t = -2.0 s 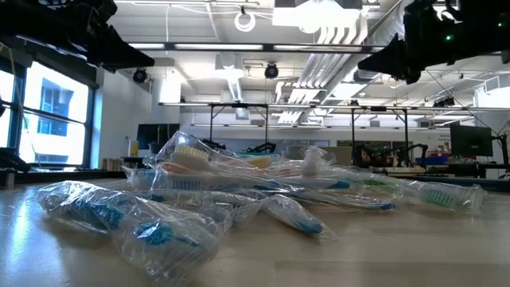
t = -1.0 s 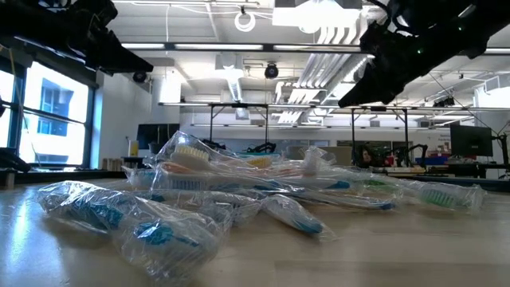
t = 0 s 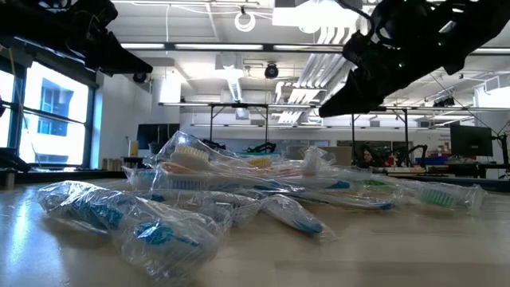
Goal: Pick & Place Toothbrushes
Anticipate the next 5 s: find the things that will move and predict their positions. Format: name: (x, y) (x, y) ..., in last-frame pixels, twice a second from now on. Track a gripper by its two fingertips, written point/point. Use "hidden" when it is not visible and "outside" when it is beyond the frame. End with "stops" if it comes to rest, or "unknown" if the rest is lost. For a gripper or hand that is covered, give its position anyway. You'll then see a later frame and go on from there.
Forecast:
wrapped green toothbrush: (351, 179) (351, 179) (351, 179) (352, 178) (346, 162) (333, 126) (320, 84) (317, 103) (314, 122) (312, 134) (307, 148)
robot's right gripper: (319, 113)/(319, 116) (334, 138)/(333, 139) (351, 181)/(349, 178) (353, 188)/(350, 184) (349, 178)/(349, 177) (330, 94)/(330, 95) (318, 91)/(319, 92) (316, 107)/(317, 108) (314, 131)/(315, 132) (317, 146)/(318, 146) (315, 146)/(321, 146)

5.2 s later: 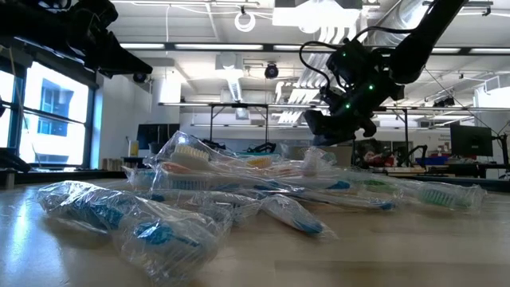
robot's left gripper: (152, 70)/(152, 70) (152, 70)/(152, 70) (152, 70)/(152, 70) (152, 70)/(152, 70) (152, 71)/(152, 71) (146, 83)/(146, 83) (154, 85)/(154, 85) (160, 110)/(160, 110) (164, 117)/(164, 117) (174, 106)/(174, 106) (184, 123)/(184, 123)
robot's right gripper: (314, 146)/(322, 146) (310, 105)/(318, 106) (295, 78)/(300, 83) (302, 66)/(306, 73) (316, 52)/(320, 60) (307, 59)/(307, 59) (314, 54)/(314, 54) (313, 55)/(313, 55) (333, 44)/(333, 44) (356, 47)/(356, 47) (361, 62)/(361, 62)

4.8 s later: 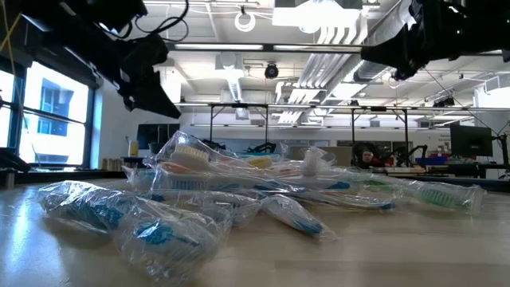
wrapped orange toothbrush: hidden hidden hidden hidden hidden hidden hidden hidden hidden (142, 138) (150, 106)
robot's left gripper: (180, 116)/(180, 116) (193, 118)/(193, 118) (193, 118)/(193, 118) (192, 122)/(194, 118) (192, 122)/(195, 118) (191, 134)/(194, 131) (181, 176)/(183, 177) (178, 190)/(181, 191) (175, 193)/(175, 193) (142, 156)/(142, 156) (145, 97)/(145, 97)

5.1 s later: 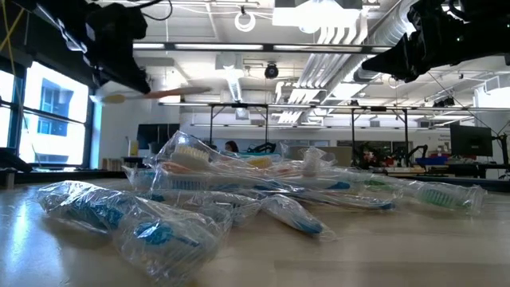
wrapped orange toothbrush: (153, 95) (175, 69) (187, 84) (195, 114) (192, 137) (194, 150) hidden hidden hidden hidden hidden
robot's left gripper: (149, 91)/(149, 91) (171, 65)/(171, 65) (180, 85)/(180, 85) (193, 112)/(193, 112) (189, 135)/(189, 135) (187, 148)/(187, 148) (186, 146)/(192, 145) (195, 124)/(201, 122) (198, 107)/(200, 106) (199, 101)/(199, 101) (204, 94)/(204, 93)

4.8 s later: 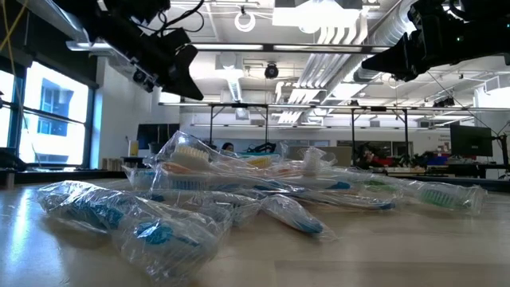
robot's left gripper: (203, 97)/(203, 97) (199, 79)/(199, 79) (198, 80)/(198, 80) (194, 78)/(194, 78) (165, 63)/(165, 63) (146, 66)/(146, 66) (145, 71)/(145, 71) (143, 78)/(143, 78) stops
robot's right gripper: (361, 65)/(361, 65) (361, 65)/(361, 65) (361, 65)/(361, 65) (361, 65)/(361, 65) (361, 63)/(361, 63) (354, 58)/(354, 58) (339, 54)/(339, 54) (323, 75)/(323, 75) (317, 72)/(317, 72) stops

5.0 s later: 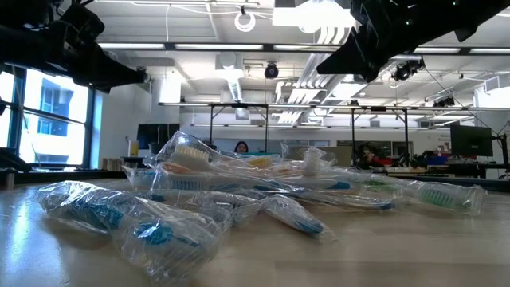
robot's right gripper: (317, 72)/(317, 72) (313, 61)/(313, 61) (289, 65)/(289, 65) (283, 75)/(283, 75) (283, 75)/(283, 75) (283, 75)/(283, 75) (280, 110)/(280, 110) (273, 131)/(277, 136) (256, 145)/(263, 149) (260, 160)/(267, 163) (263, 180)/(269, 182)

